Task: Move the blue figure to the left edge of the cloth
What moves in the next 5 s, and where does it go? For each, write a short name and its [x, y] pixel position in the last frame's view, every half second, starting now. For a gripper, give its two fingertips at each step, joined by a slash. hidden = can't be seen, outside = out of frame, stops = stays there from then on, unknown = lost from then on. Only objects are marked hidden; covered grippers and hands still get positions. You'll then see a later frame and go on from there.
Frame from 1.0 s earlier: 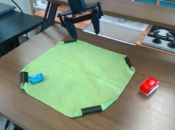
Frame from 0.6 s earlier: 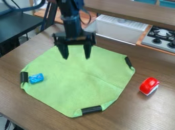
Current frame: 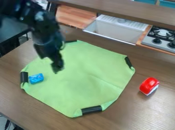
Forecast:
small blue figure: [36, 78] [36, 78] [36, 78] [36, 78] [34, 72] [32, 64] [26, 55] [21, 56] [21, 57] [25, 58] [25, 58]
black robot gripper: [43, 59]/[56, 73] [37, 63]/[42, 76] [35, 71]/[37, 84] [34, 76]/[35, 85] [31, 70]/[33, 77] [28, 62]/[30, 68] [21, 54]/[25, 58] [16, 56]/[22, 60] [14, 56]/[23, 60] [12, 55]/[25, 61] [11, 49]/[25, 56]

